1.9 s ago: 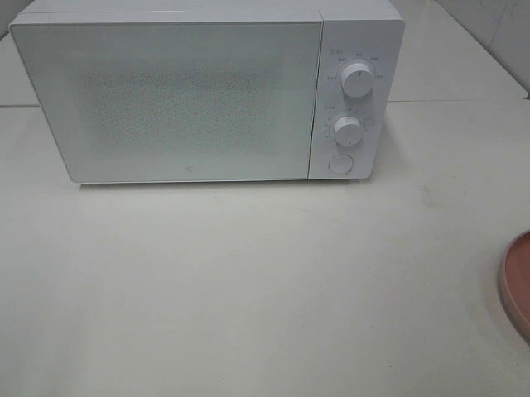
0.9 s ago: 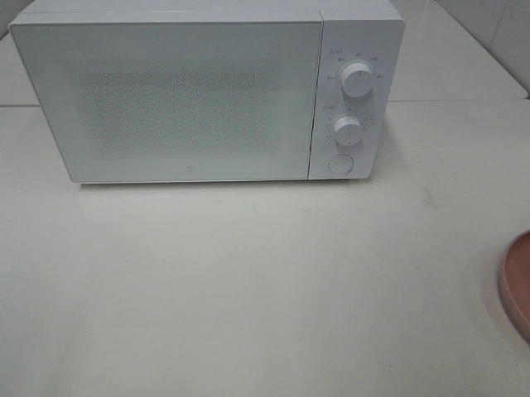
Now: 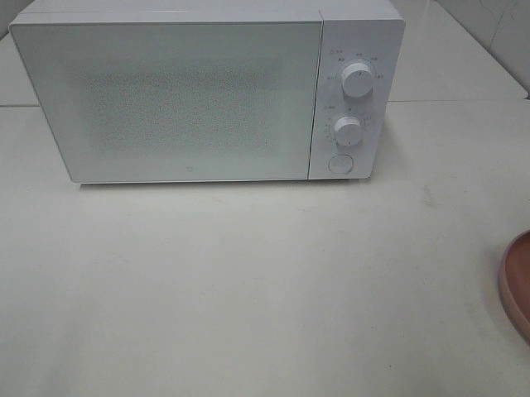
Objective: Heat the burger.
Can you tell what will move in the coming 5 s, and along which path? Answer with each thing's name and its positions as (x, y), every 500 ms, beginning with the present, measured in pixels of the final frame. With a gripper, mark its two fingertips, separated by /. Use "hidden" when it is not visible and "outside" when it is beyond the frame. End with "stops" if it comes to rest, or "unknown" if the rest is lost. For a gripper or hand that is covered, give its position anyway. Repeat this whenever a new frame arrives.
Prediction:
black robot gripper: outside outside (503, 104)/(528, 108) (472, 126)/(528, 131) (447, 149)/(525, 153) (398, 164)/(499, 165) (348, 168)/(447, 165) (357, 162)/(427, 175) (368, 173)/(402, 182) (376, 182)/(379, 188) (366, 180)/(369, 186)

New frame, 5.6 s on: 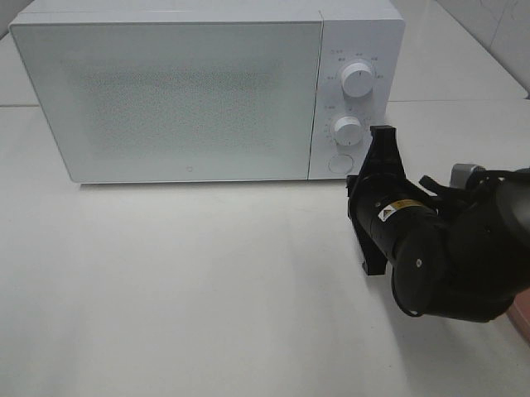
white microwave door: (178, 103) (178, 103) (178, 103) (178, 103) (178, 103) (178, 103) (157, 127) (131, 157) (110, 178) (95, 185) (79, 193)
black robot gripper: (354, 178)/(356, 184) (350, 167)/(352, 173) (341, 166)/(343, 172) (339, 162)/(340, 168) (342, 160)/(343, 166) (340, 160)/(342, 166) (339, 160)/(341, 166) (338, 160)/(340, 166) (338, 162)/(340, 168) (337, 167)/(340, 172) (337, 172)/(340, 177)

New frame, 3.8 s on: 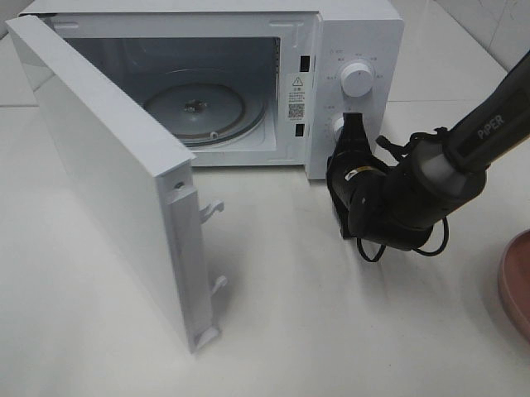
white microwave door: (116, 175) (101, 183) (86, 190) (70, 197) stops
black robot gripper: (338, 160)/(340, 166) (338, 165)/(340, 171) (337, 170)/(340, 175) (337, 175)/(340, 179) (338, 205)/(346, 208) (349, 237)/(360, 238) (396, 262)/(411, 255) (442, 290)/(462, 274) (482, 321)/(509, 293) (494, 328)/(525, 294) (487, 347)/(521, 309)

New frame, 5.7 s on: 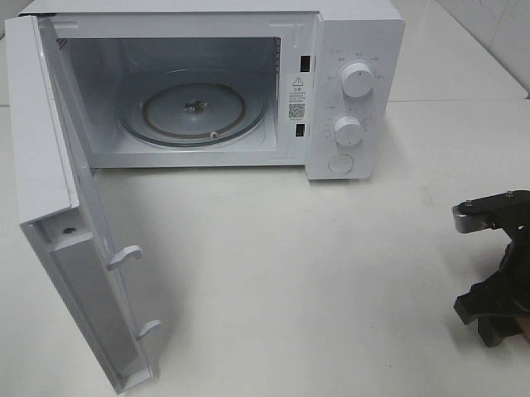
pink plate: (528, 291) hidden hidden hidden hidden hidden hidden (528, 250) (501, 251) (448, 253) (398, 238)
burger: hidden hidden hidden hidden hidden hidden hidden hidden (503, 212) (439, 214) (371, 199)
black robot gripper: (491, 344)/(518, 318) (513, 342)/(522, 329) (518, 339)/(525, 329) (528, 331)/(528, 321) (528, 305)/(528, 295) (528, 296)/(528, 286) (528, 294)/(528, 285) (528, 291)/(528, 281) (500, 293)/(504, 282) (461, 292)/(464, 280) (419, 274)/(421, 262)

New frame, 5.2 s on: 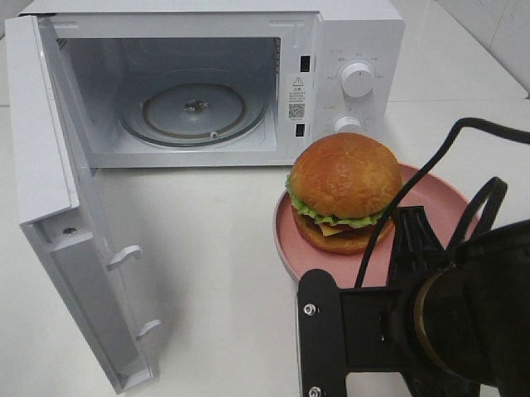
pink plate: (378, 232) (342, 218) (323, 208) (316, 205) (310, 201) (304, 198) (283, 185) (258, 170) (238, 153) (220, 151) (203, 135)
burger: (344, 194) (309, 179) (287, 171) (279, 170) (275, 167) (272, 165) (253, 153) (232, 138) (210, 124) (195, 122) (179, 106)
black robot gripper: (402, 266)/(404, 255) (370, 251)/(373, 239) (357, 236)/(361, 224) (355, 229)/(360, 218) (353, 224)/(358, 214) (351, 219)/(357, 209) (329, 205)/(335, 196) (302, 189)/(307, 179) (277, 173)/(282, 163) (253, 169)/(258, 159) (232, 152)/(236, 143)

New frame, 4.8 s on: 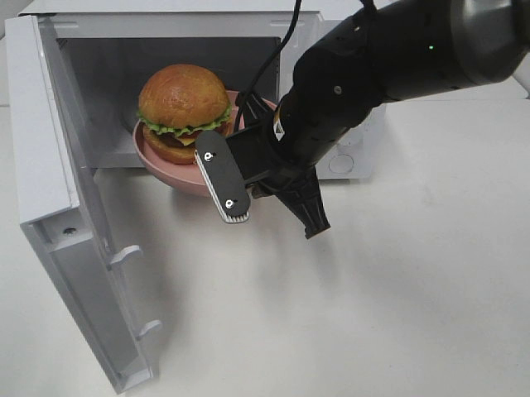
pink plate: (209, 142) (199, 127) (203, 111) (200, 107) (191, 100) (190, 103) stops
burger: (184, 114) (176, 97) (179, 81) (178, 79) (170, 74) (169, 78) stops
black robot gripper: (239, 160)/(243, 151) (225, 143)/(229, 134) (219, 129)/(221, 120) (213, 125)/(216, 117) (204, 120)/(206, 112) (202, 122)/(204, 114) (201, 132)/(203, 104) (201, 147)/(205, 88) (209, 159)/(215, 76) (234, 173)/(237, 78) (262, 197)/(267, 93)

